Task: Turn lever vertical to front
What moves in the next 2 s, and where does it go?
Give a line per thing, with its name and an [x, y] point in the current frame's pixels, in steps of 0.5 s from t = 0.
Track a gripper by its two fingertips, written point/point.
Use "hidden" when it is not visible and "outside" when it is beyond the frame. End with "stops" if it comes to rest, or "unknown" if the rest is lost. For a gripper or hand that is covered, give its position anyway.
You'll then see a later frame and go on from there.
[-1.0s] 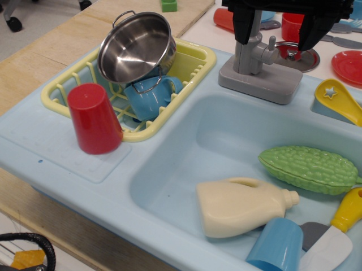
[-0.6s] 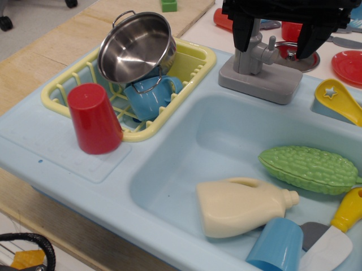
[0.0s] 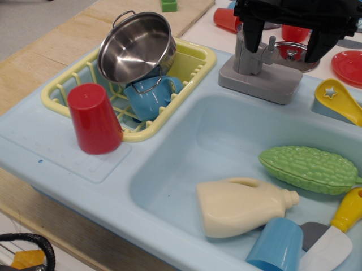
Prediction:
black robot gripper: [252, 52]/[310, 62] [261, 49]/[302, 58] [264, 49]/[278, 52] [260, 57]/[271, 59] [236, 89]/[247, 90]

